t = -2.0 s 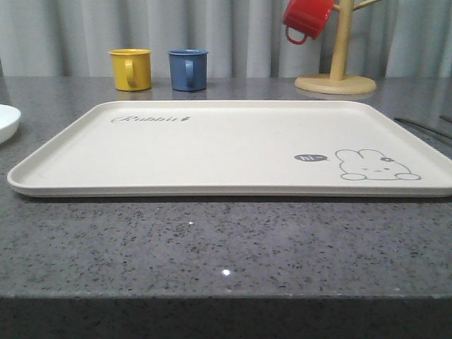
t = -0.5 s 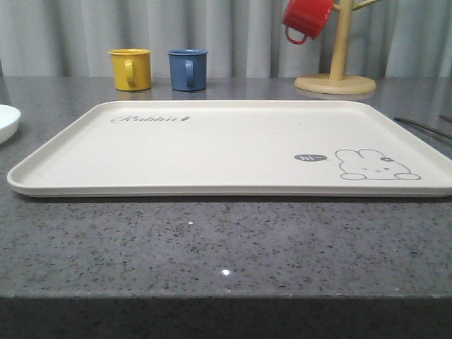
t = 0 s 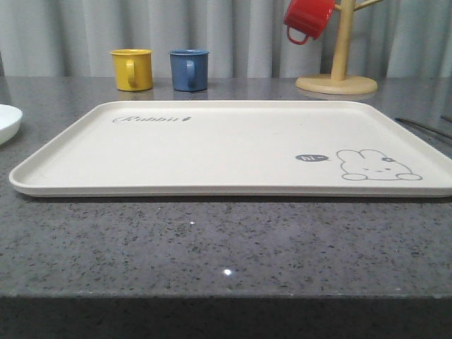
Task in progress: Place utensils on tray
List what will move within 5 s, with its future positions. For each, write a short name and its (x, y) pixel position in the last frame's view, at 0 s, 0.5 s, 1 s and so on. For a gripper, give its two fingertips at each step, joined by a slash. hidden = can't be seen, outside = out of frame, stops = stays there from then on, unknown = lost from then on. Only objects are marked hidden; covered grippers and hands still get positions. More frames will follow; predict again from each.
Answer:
white plate: (7, 124) (7, 124) (7, 124) (7, 124) (7, 124) (8, 122) (37, 58) (114, 25) (151, 95) (147, 121) (151, 132)
robot's left gripper: outside outside outside outside outside/(0, 130) outside (14, 71)/(15, 71) (169, 4)/(169, 4) (203, 79)/(204, 80) (203, 116)/(204, 116) (207, 142)/(212, 144)

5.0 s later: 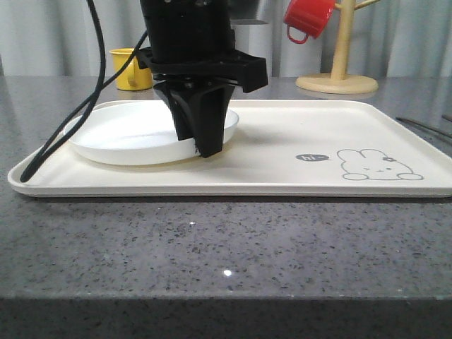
metal fork: (431, 130) (431, 130) (431, 130) (431, 130) (431, 130) (431, 130) (431, 130) (431, 130) (432, 130) (435, 129) (437, 91)
robot's left gripper: (207, 142)/(211, 143) (213, 73)/(231, 76) outside outside outside outside stops

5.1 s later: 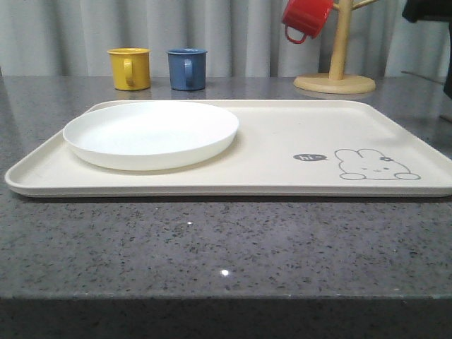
metal fork: (438, 82) (327, 67) (280, 127) (276, 141) stops
pair of metal chopsticks: (447, 119) (447, 119) (447, 119) (447, 119) (447, 119) (447, 119) (447, 119) (447, 119) hidden (444, 36) (410, 67)
robot's right gripper: outside (322, 59)/(329, 60) (280, 116)/(286, 116) (274, 133)/(285, 134) (274, 86)/(303, 88) (418, 44)/outside outside outside outside outside (395, 67)/(411, 69)

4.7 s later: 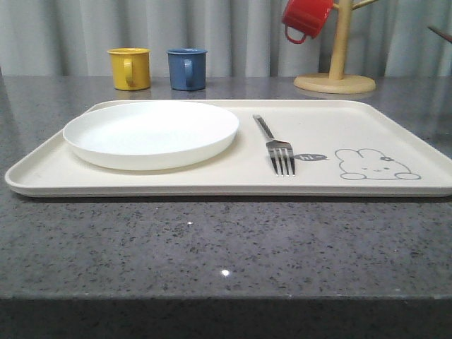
pair of metal chopsticks: (444, 36) (391, 84) (337, 133) (326, 145) stops
robot's right gripper: outside (358, 96)/(373, 97) (337, 139)/(351, 141) (329, 144)/(355, 146) (389, 78)/(424, 79) outside outside outside outside outside (391, 104)/(397, 104)

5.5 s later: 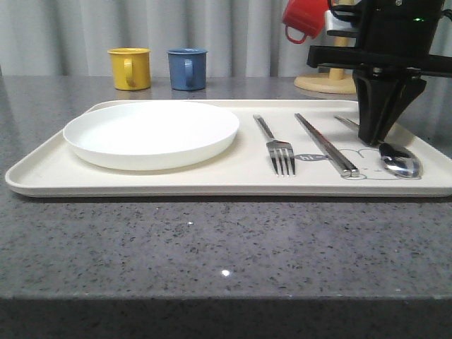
robot's right gripper: (376, 134)/(382, 135) (367, 109)/(401, 111) outside outside outside outside outside outside outside outside outside

